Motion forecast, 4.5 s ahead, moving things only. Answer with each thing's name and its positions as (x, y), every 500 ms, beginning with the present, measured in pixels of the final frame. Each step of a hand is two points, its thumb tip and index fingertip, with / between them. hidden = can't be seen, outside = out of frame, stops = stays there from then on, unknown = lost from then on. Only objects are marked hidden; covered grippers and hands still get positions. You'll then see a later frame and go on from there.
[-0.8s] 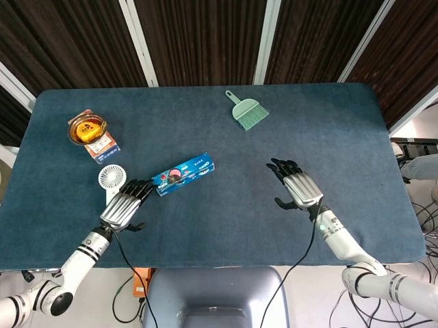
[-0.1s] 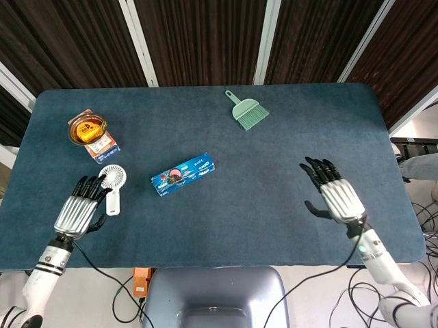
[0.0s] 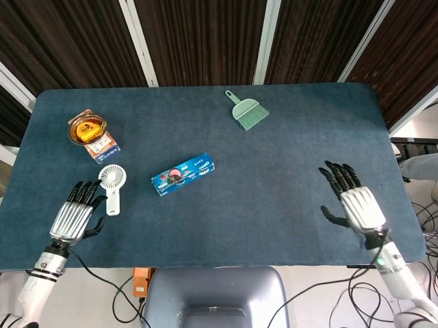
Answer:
left robot hand: (103, 218)/(106, 197) (118, 210)/(117, 195) (123, 202)/(122, 188) (119, 202)/(117, 189) (115, 201)/(113, 189) (113, 201)/(112, 189) (115, 203)/(114, 190) (116, 204)/(114, 191) (114, 193)/(116, 171) (66, 237)/(57, 200)
right robot hand: (322, 206)/(319, 168) (352, 227)/(353, 188) (352, 228)/(354, 189) (353, 228)/(354, 189) (353, 228)/(355, 189) (354, 228)/(356, 189) (355, 227)/(357, 189) (355, 228)/(357, 189) (356, 228)/(358, 189) (355, 234)/(356, 195)

